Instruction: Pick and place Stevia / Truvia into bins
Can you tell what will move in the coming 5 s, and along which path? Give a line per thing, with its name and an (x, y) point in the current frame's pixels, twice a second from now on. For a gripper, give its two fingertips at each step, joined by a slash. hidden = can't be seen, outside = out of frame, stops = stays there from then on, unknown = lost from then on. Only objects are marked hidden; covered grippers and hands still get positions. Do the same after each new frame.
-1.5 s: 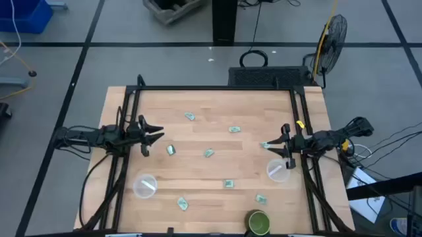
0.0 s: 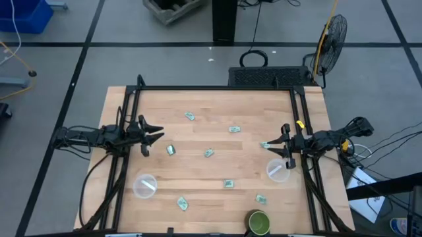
robot's left gripper: (164, 129)/(164, 134) (164, 129)/(164, 134) (164, 129)/(164, 134) (164, 129)/(164, 134) (164, 129)/(164, 134) (164, 129)/(164, 134) (164, 129)/(164, 134) (163, 128)/(164, 133) (162, 123)/(163, 127) (158, 117)/(159, 121) (161, 108)/(164, 112)
robot's right gripper: (267, 149)/(267, 145) (267, 149)/(267, 145) (267, 149)/(267, 145) (267, 149)/(267, 145) (267, 149)/(267, 145) (267, 149)/(267, 145) (267, 149)/(267, 145) (268, 149)/(267, 144) (272, 137)/(272, 132) (261, 129)/(262, 125) (254, 142)/(255, 139)

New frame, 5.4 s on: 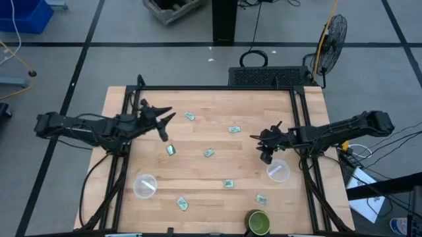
robot's left gripper: (173, 107)/(176, 113) (175, 100)/(179, 105) (174, 99)/(178, 104) (174, 99)/(178, 104) (174, 99)/(178, 104) (174, 99)/(178, 104) (174, 99)/(178, 103) (174, 99)/(178, 103) (174, 99)/(178, 103) (179, 103)/(182, 108) (183, 101)/(187, 103)
robot's right gripper: (256, 147)/(258, 144) (260, 144)/(262, 141) (262, 146)/(264, 142) (262, 145)/(264, 142) (259, 144)/(259, 144) (261, 171)/(261, 171) (276, 169)/(276, 169) (274, 175)/(275, 173) (270, 178)/(271, 176) (264, 170)/(263, 168) (274, 131)/(274, 130)

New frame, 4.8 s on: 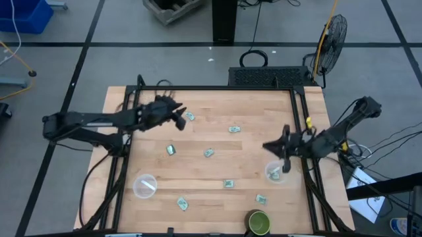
green sweetener packet: (190, 116) (190, 116) (190, 116) hidden hidden hidden (149, 159) hidden hidden hidden hidden
robot's left gripper: (183, 104)/(187, 107) (184, 104)/(188, 106) (184, 113)/(188, 114) (184, 112)/(188, 114) (184, 116)/(187, 117) (185, 118)/(185, 118) (156, 142)/(156, 142) (137, 176)/(137, 176) (143, 178)/(143, 179) (145, 178)/(145, 179) (146, 176)/(148, 179)
robot's right gripper: (265, 144)/(265, 143) (278, 121)/(278, 121) (264, 133)/(265, 132) (262, 139)/(264, 135) (262, 139)/(264, 135) (262, 138)/(264, 135) (264, 132)/(265, 129) (265, 127)/(267, 124) (269, 118)/(272, 114) (279, 106)/(282, 103) (277, 106)/(280, 104)

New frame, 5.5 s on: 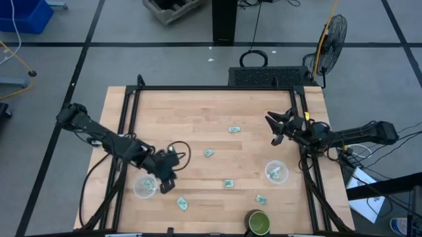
robot's left gripper: (176, 177)/(177, 179) (177, 185)/(178, 192) (179, 198)/(181, 204) (179, 200)/(179, 201) (160, 184)/(160, 184) (140, 172)/(140, 172) (141, 176)/(142, 178) (147, 170)/(149, 173) (150, 172)/(152, 175) (153, 175)/(155, 178) (153, 175)/(155, 178)
robot's right gripper: (266, 116)/(268, 112) (266, 115)/(268, 112) (274, 109)/(276, 106) (280, 106)/(282, 103) (253, 121)/(254, 117) (234, 147)/(234, 143) (223, 161)/(222, 157) (225, 177)/(223, 172) (225, 186)/(222, 179) (223, 182)/(220, 176) (220, 179)/(220, 178)

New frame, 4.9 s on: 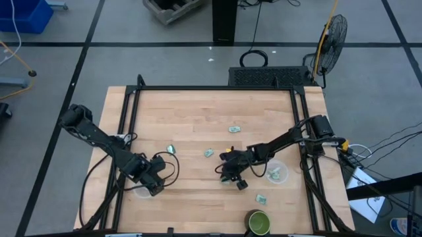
green sweetener packet: (226, 181) hidden hidden hidden hidden (271, 170) hidden (274, 172) stops
robot's left gripper: (153, 175)/(155, 178) (153, 175)/(155, 178) (158, 169)/(159, 172) (170, 166)/(171, 169) (185, 161)/(185, 165) (187, 149)/(188, 153) (171, 146)/(172, 149) (167, 144)/(169, 150) (166, 146)/(167, 152) (169, 141)/(170, 147) (168, 145)/(168, 149)
robot's right gripper: (222, 181)/(221, 178) (218, 173)/(218, 173) (260, 160)/(260, 160) (273, 170)/(273, 170) (273, 171)/(274, 168) (273, 171)/(274, 168) (261, 163)/(262, 159) (248, 148)/(249, 144) (241, 136)/(243, 130) stops

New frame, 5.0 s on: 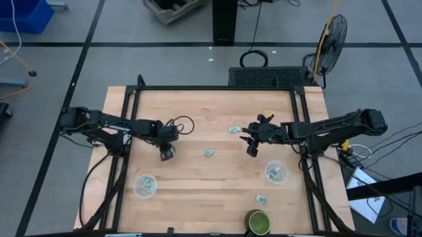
green sweetener packet: (171, 149) (172, 155) (155, 180) (147, 188) (149, 185) (148, 188) (146, 190) stops
robot's left gripper: (168, 145)/(168, 149) (170, 154)/(170, 154) (152, 181)/(152, 181) (143, 189)/(143, 189) (143, 182)/(145, 186) (152, 174)/(154, 177) (164, 156)/(166, 159) (171, 152)/(172, 155) (173, 149)/(174, 153) (174, 149)/(174, 153) (177, 148)/(178, 152)
robot's right gripper: (240, 136)/(242, 131) (240, 136)/(242, 131) (239, 137)/(241, 132) (234, 134)/(236, 128) (235, 131)/(236, 126) (230, 137)/(232, 131) (230, 132)/(232, 127) (231, 133)/(233, 128) (232, 134)/(232, 133) (254, 143)/(254, 143) (269, 171)/(269, 171)

